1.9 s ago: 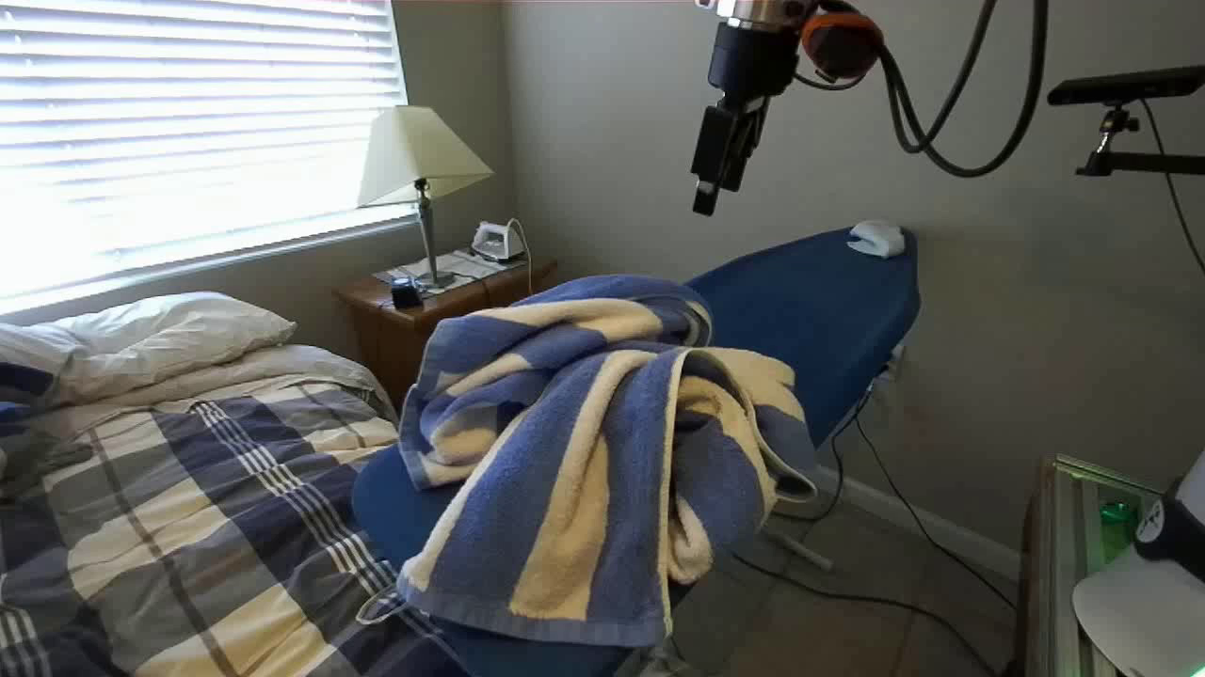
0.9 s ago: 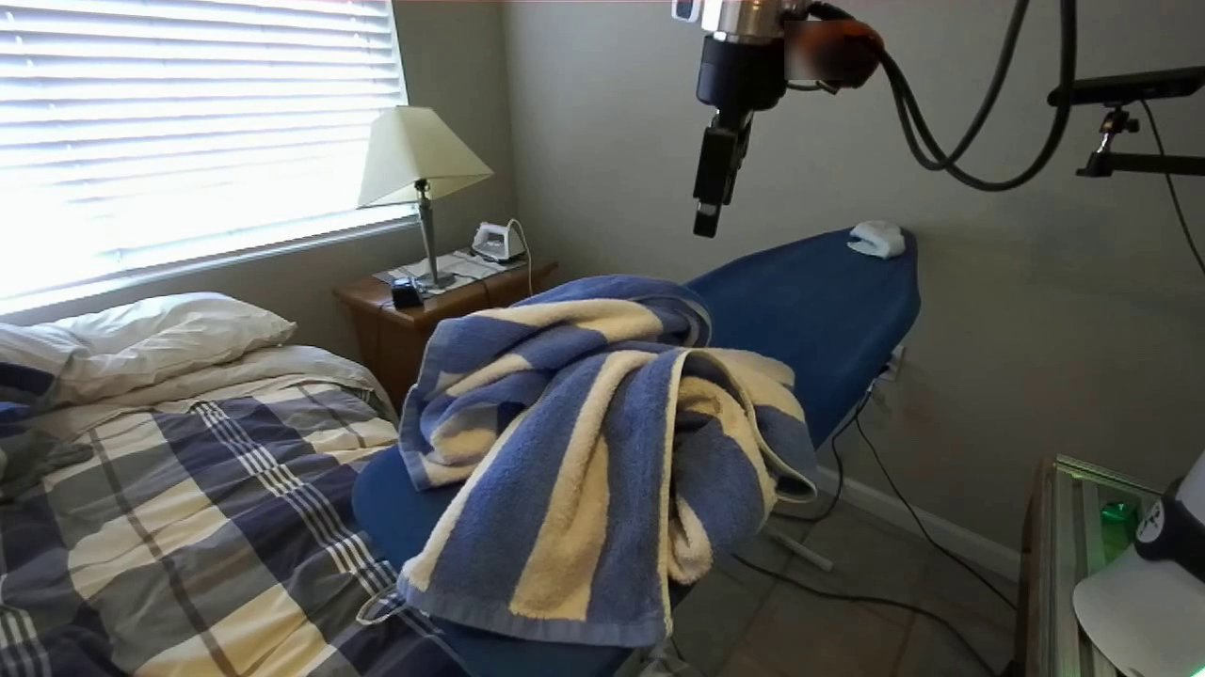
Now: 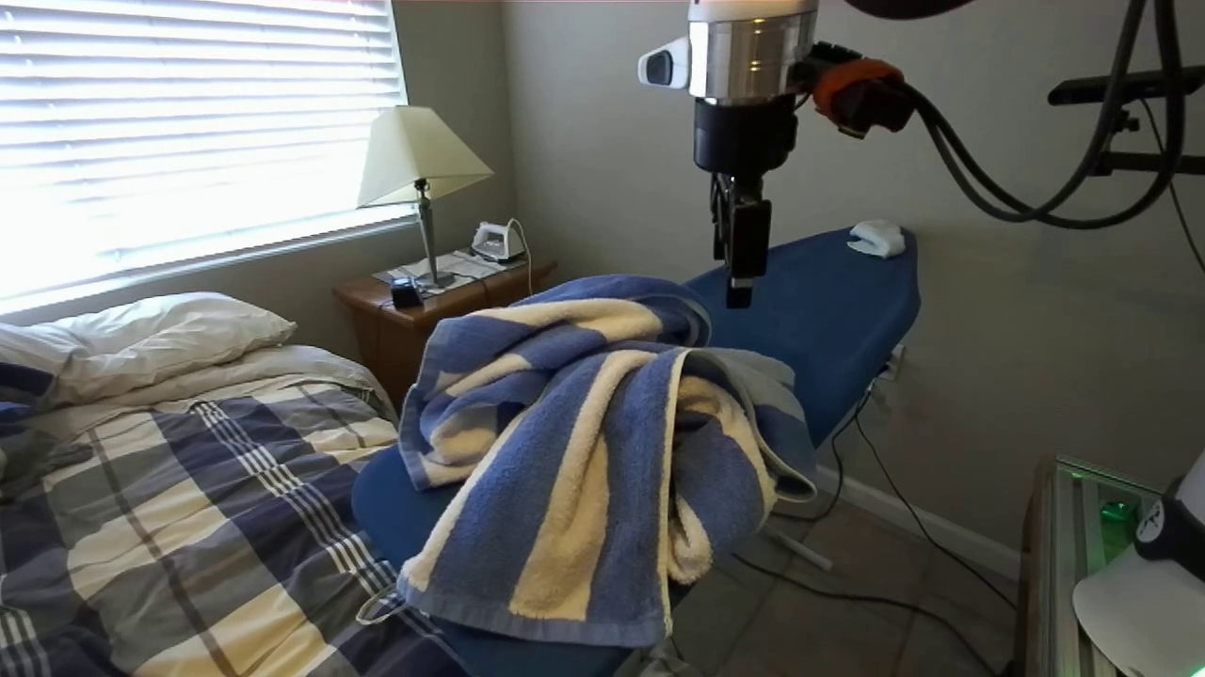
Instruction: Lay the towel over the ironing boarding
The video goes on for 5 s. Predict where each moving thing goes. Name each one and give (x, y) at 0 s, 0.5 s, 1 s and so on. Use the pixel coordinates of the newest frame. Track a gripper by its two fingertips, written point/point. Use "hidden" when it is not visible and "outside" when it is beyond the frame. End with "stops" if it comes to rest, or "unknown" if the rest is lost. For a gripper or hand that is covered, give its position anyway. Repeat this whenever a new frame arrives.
blue and white striped towel: (602, 448) (602, 448) (602, 448) (602, 448) (602, 448) (602, 448) (602, 448) (602, 446) (618, 404) (706, 332) (727, 315)
gripper: (725, 256)/(736, 302) (736, 334)/(790, 389) (728, 360)/(798, 422) (700, 375)/(785, 436) (637, 363)/(726, 420) (630, 384)/(706, 421) (637, 399)/(666, 415) (649, 391)/(654, 394) (690, 218)/(694, 223) (839, 43)/(842, 47) outside

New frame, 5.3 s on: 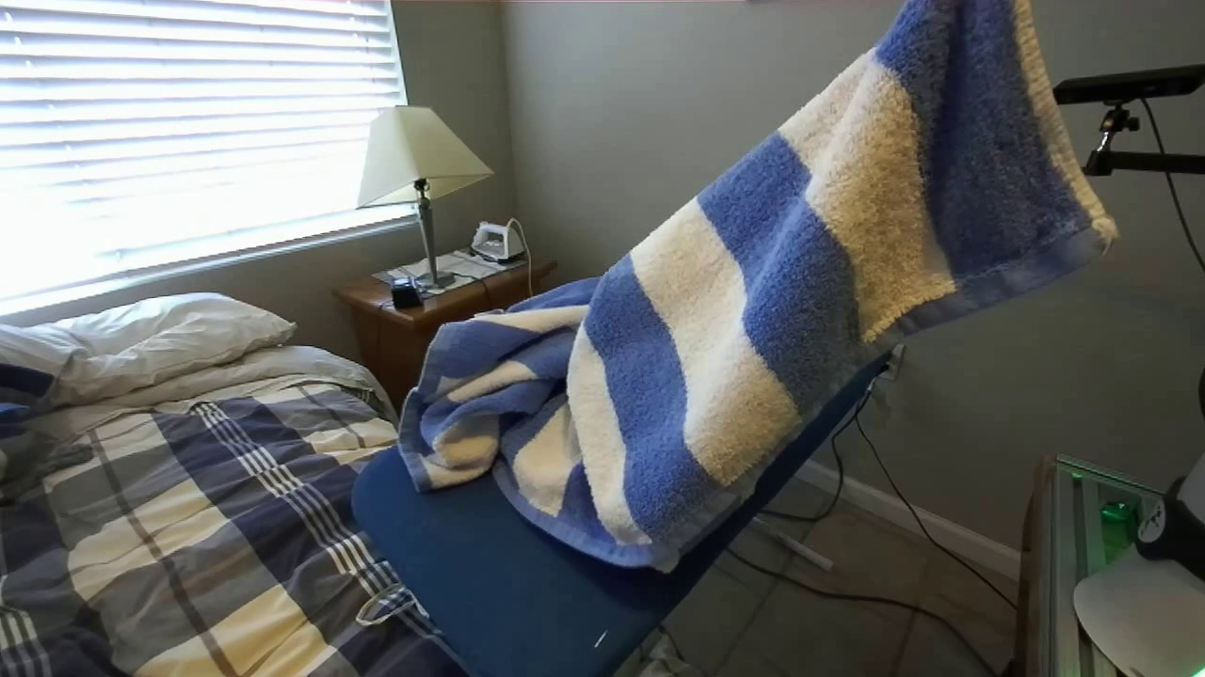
blue and white striped towel: (738, 307) (712, 339) (729, 347) (756, 360) (741, 395) (712, 415) stops
gripper: outside (928, 62)/(928, 66) (990, 107)/(989, 111) (1049, 132)/(1048, 136) (952, 168)/(953, 196) (845, 181)/(848, 232) (746, 180)/(733, 213) (680, 205)/(623, 242) (679, 261)/(602, 306) (630, 307)/(550, 352) (620, 329)/(546, 375)

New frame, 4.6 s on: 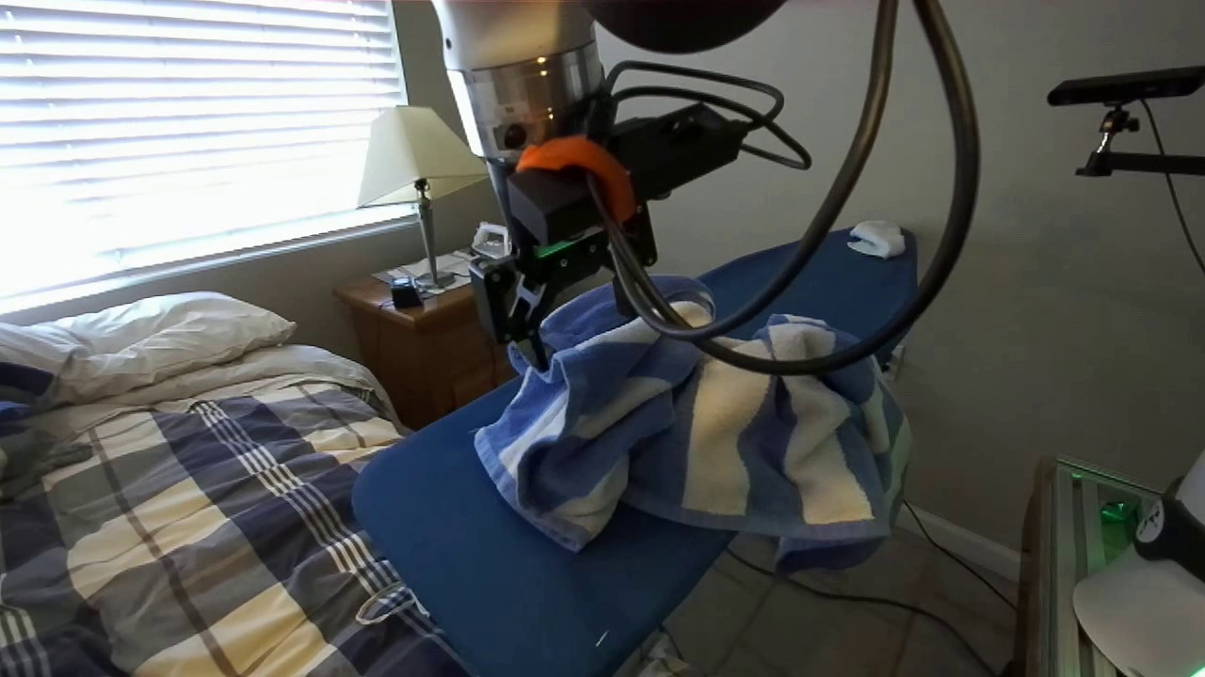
blue and white striped towel: (704, 421) (704, 421) (703, 419) (691, 403) (667, 353) (676, 330) (670, 334) (669, 346) (682, 364) (710, 400) (721, 414)
gripper: (625, 314)/(545, 360) (618, 331)/(553, 373) (604, 343)/(579, 359) (591, 249)/(588, 251) outside outside outside (527, 51)/(524, 50) (513, 103)/(511, 102) (548, 124)/(524, 119) (657, 15)/(594, 33)

